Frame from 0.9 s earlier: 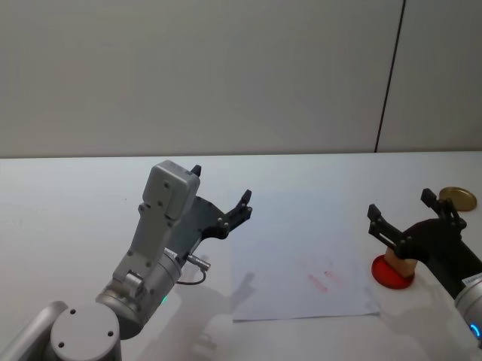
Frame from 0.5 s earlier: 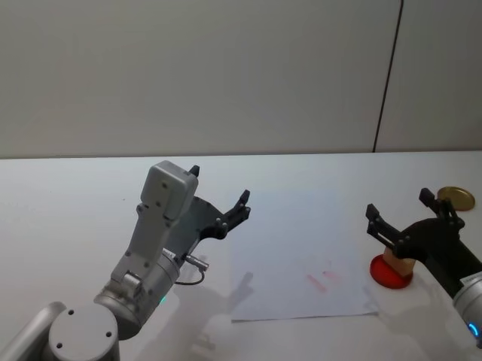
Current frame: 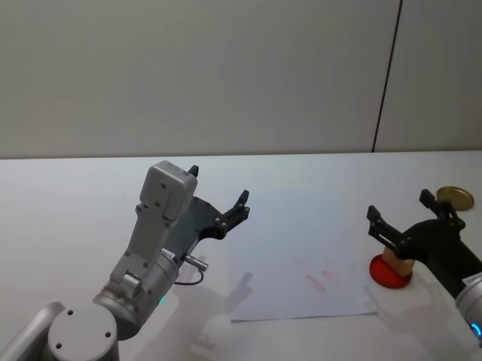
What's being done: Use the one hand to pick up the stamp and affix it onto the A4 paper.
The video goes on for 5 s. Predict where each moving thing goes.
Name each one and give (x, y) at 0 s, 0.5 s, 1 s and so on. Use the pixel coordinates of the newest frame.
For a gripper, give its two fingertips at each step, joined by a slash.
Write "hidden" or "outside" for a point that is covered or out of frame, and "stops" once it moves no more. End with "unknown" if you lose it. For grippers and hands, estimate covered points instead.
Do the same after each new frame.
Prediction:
wooden block stamp: (400, 260) (400, 260) (400, 260) (400, 260) (400, 260) (397, 256) (367, 246) (334, 256) (321, 274) (318, 282) (320, 285)
robot's right gripper: (372, 214)/(421, 198) (382, 231)/(428, 215) (390, 249)/(432, 233) (387, 260)/(426, 244) (388, 263)/(410, 253) (395, 258)/(404, 254) (366, 247)/(375, 242) (331, 260)/(339, 254) (319, 277)/(328, 272) (317, 288)/(325, 282) (317, 292)/(326, 286)

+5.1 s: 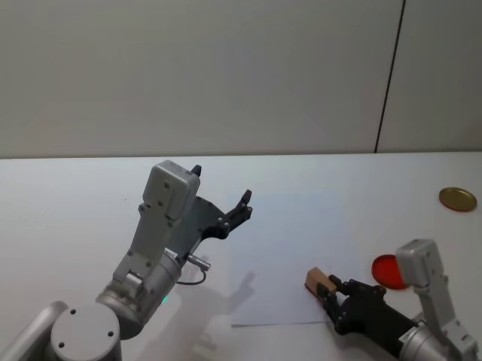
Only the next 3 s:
wooden block stamp: (321, 285) (354, 248) (386, 230) (401, 235) (399, 247) (398, 253) (398, 253)
robot's right gripper: (318, 288)/(327, 283) (350, 246)/(359, 241) (387, 234)/(396, 229) (398, 238)/(407, 234) (396, 249)/(405, 245) (392, 255)/(409, 246) (384, 254)/(419, 238)

